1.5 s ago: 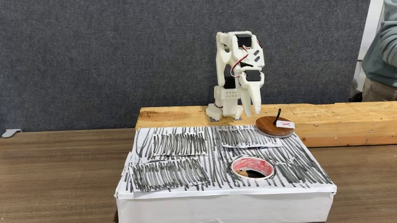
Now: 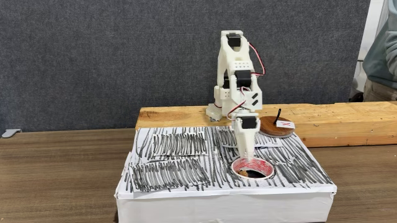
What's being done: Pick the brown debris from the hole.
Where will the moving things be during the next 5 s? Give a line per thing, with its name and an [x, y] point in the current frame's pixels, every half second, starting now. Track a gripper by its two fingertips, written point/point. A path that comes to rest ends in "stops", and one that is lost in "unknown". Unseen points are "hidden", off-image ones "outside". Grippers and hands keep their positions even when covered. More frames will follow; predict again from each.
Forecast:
white robot gripper: [247, 160]/[249, 161] [249, 167]/[251, 168] [250, 174]/[252, 175] [245, 176]/[247, 178] [226, 162]/[226, 164] [244, 154]/[246, 155] [249, 127]/[256, 126] [249, 134]/[255, 134] [248, 153]/[251, 154] [246, 165]/[250, 167] [243, 164]/[253, 168]

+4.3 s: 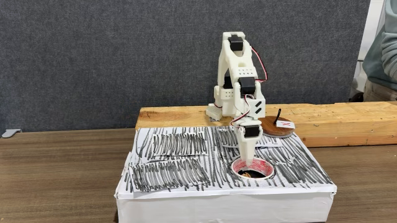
brown crumpled debris: [246, 178] [246, 178] [246, 178] [246, 178] [246, 178] [251, 177] [253, 176] [252, 175] [252, 175] [255, 175] [251, 175]
white robot gripper: [247, 165]/[249, 166] [244, 164]/[251, 168] [241, 164]/[256, 168] [243, 172]/[263, 175] [242, 173]/[264, 176] [241, 181]/[264, 183] [241, 184]/[264, 186] [241, 185]/[264, 186] [240, 181]/[263, 183] [244, 178]/[267, 179] [245, 177]/[256, 179]

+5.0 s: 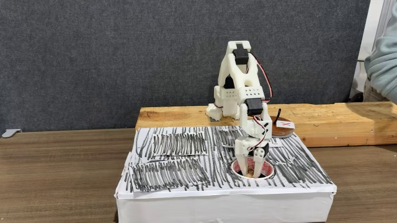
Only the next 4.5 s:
brown crumpled debris: [251, 175] [255, 155] [256, 93] [249, 76] [208, 77] [195, 88] [185, 90] [217, 159] [223, 159] [223, 159]
white robot gripper: [245, 177]/[256, 179] [251, 152]/[264, 154] [252, 93]/[264, 98] [247, 75]/[258, 79] [211, 77]/[214, 79] [197, 89]/[198, 91] [188, 90]/[188, 93] [191, 92]/[190, 96] stops

